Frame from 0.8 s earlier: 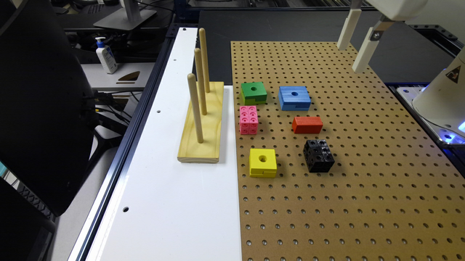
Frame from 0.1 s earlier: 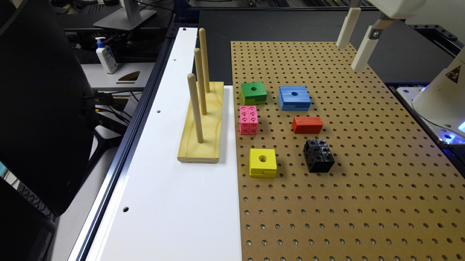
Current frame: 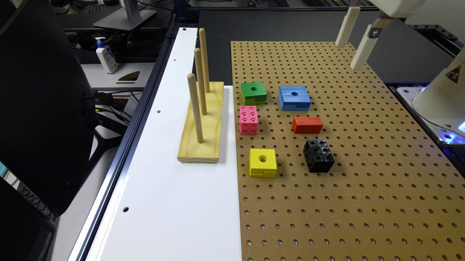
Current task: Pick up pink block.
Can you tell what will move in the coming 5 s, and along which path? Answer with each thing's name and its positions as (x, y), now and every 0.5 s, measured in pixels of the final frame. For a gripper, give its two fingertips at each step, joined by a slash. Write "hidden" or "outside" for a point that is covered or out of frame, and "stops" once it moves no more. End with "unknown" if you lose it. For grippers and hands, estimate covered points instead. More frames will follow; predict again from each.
robot gripper: (355, 69)/(339, 46) (351, 67)/(336, 44) (335, 69)/(322, 46) (319, 71)/(307, 48) (304, 74)/(294, 50) (291, 76)/(283, 51) (278, 78)/(272, 53) (271, 82)/(266, 57) (268, 90)/(263, 65) (264, 101)/(261, 76) (261, 106)/(258, 80)

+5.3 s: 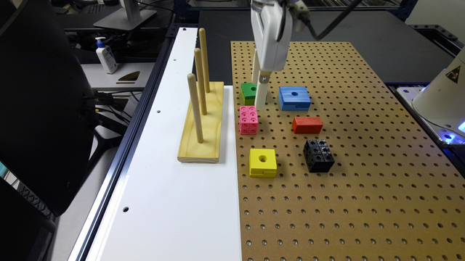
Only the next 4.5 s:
pink block: (248, 120) (248, 120) (248, 120) (248, 120) (248, 120) (248, 120) (248, 116) (249, 108) (251, 94) (254, 78)
robot gripper: (259, 109)/(256, 83) (256, 120)/(253, 94) (254, 125)/(251, 99) (252, 130)/(250, 104) (250, 135)/(248, 108) (247, 137)/(246, 114) (246, 132)/(246, 111) (246, 124)/(246, 102) (247, 111)/(247, 88) (250, 96)/(249, 73)

